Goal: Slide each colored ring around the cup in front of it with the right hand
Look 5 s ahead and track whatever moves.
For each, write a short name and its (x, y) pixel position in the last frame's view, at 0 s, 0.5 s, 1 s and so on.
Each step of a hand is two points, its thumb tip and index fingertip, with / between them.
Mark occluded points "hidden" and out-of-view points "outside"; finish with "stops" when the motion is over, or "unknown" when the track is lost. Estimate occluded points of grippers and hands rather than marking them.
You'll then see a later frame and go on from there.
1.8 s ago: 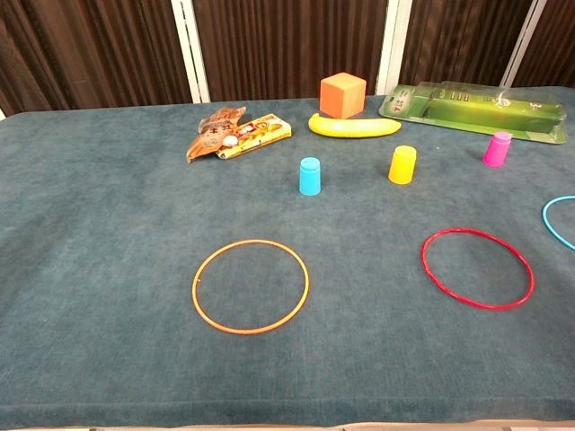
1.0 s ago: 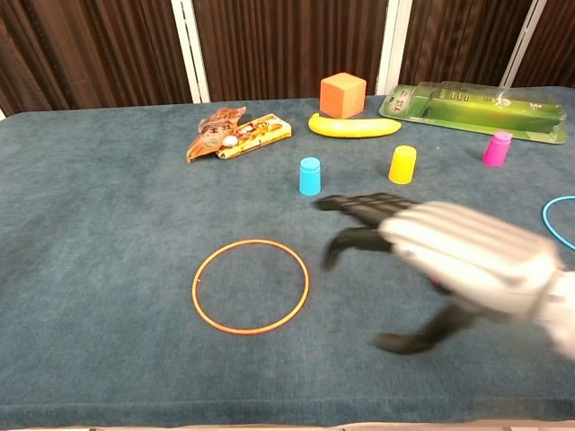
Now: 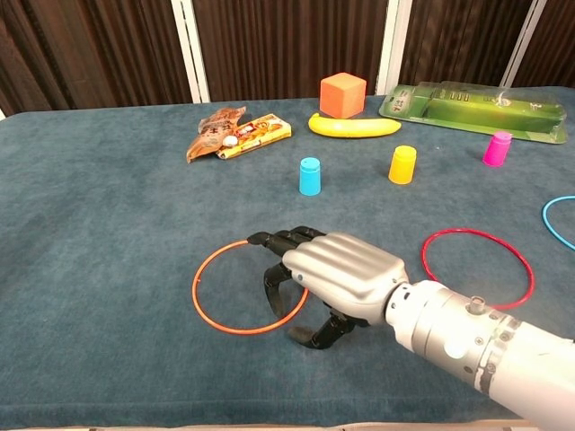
orange ring: (251, 286) (254, 280) (256, 274) (267, 234) (297, 175) (308, 174) (305, 190) stops
right robot hand: (291, 332)/(280, 314) (290, 331)/(283, 319) (289, 328)/(286, 321) (295, 288)/(291, 280) (315, 224)/(312, 215) (331, 204)/(316, 163) (446, 254)/(411, 197) (545, 301)/(515, 263) (549, 313)/(530, 290) (528, 313)/(518, 298) (518, 311)/(512, 302)

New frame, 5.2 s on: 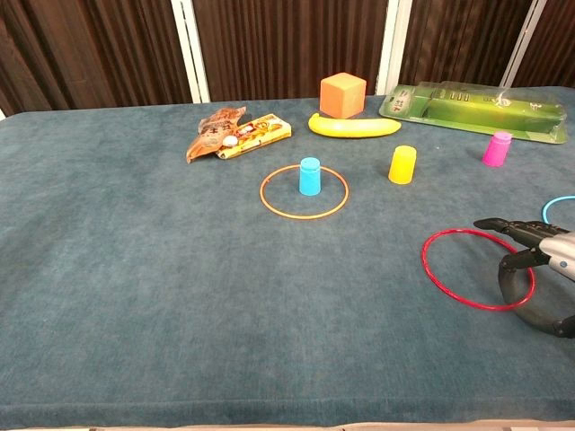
red ring: (478, 269) (485, 265) (479, 235) (456, 166) (414, 158) (398, 176) (396, 181) stops
right robot hand: (517, 311)/(512, 303) (517, 312)/(513, 304) (505, 281)/(501, 273) (474, 208)/(471, 200) (429, 189)/(426, 181) (462, 178)/(443, 147) outside outside outside outside outside

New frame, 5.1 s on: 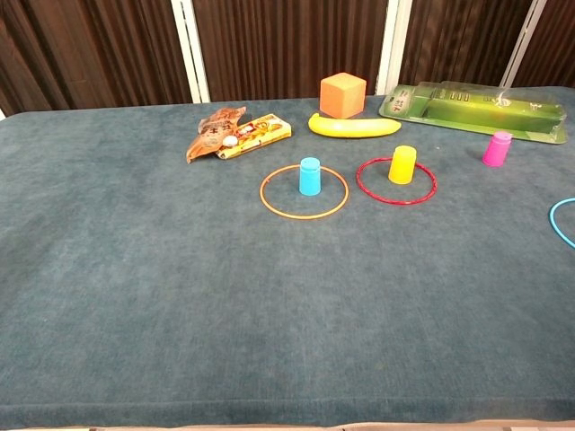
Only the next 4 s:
light blue ring: (573, 232) (573, 229) (573, 220) hidden (573, 162) (557, 120) (528, 121) (477, 149) (477, 149)
right robot hand: outside outside outside outside (573, 212)/(573, 203) (516, 171)/(516, 163) (504, 164)/(500, 151) (504, 158)/(485, 127) outside

